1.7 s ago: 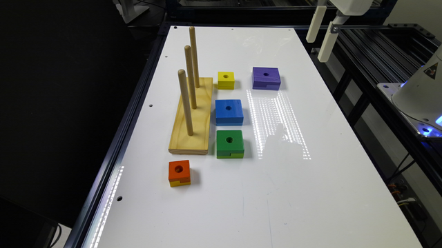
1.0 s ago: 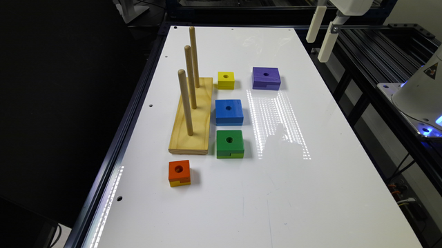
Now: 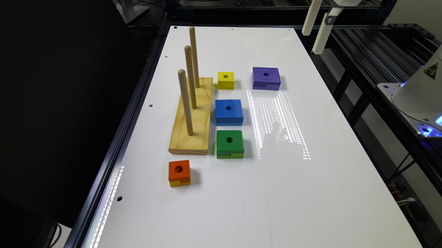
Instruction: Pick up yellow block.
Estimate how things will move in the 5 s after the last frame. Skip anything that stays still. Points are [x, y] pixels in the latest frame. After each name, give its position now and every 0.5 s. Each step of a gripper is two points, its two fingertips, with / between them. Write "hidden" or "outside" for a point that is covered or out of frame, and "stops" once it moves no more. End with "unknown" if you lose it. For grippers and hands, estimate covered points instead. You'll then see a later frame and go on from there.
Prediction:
robot gripper: [317, 53]/[305, 34] [305, 51]/[295, 32] [294, 48]/[286, 31] [283, 46]/[276, 29] [276, 44]/[271, 27] [265, 43]/[261, 26] [255, 42]/[251, 26] [246, 42]/[243, 26] [238, 50]/[235, 33] [232, 56]/[230, 38] [231, 62]/[230, 45]

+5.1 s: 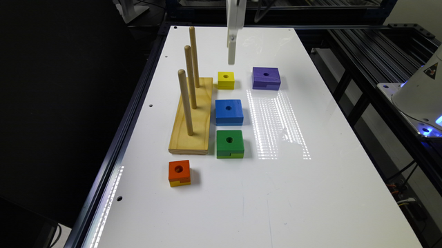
yellow block: [226, 81] [226, 81] [226, 81] [226, 81] [226, 81] [226, 81] [226, 81] [226, 81] [226, 81] [226, 79] [226, 72]
robot gripper: [231, 63]/[230, 47] [230, 71]/[228, 54] [229, 79]/[227, 61] [229, 86]/[228, 69] [228, 91]/[227, 74] [226, 91]/[225, 74] [224, 90]/[224, 75] [224, 90]/[224, 78] [224, 90]/[224, 80] [223, 89]/[223, 79] [224, 82]/[224, 71]

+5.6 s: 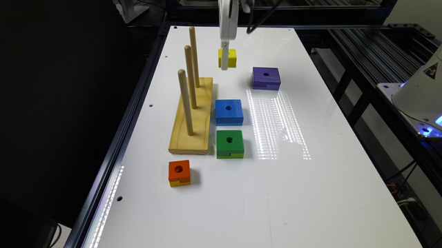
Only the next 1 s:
yellow block: [227, 58] [230, 41] [232, 25]
robot gripper: [224, 69]/[224, 59] [227, 52]/[227, 42] [229, 37]/[229, 27]

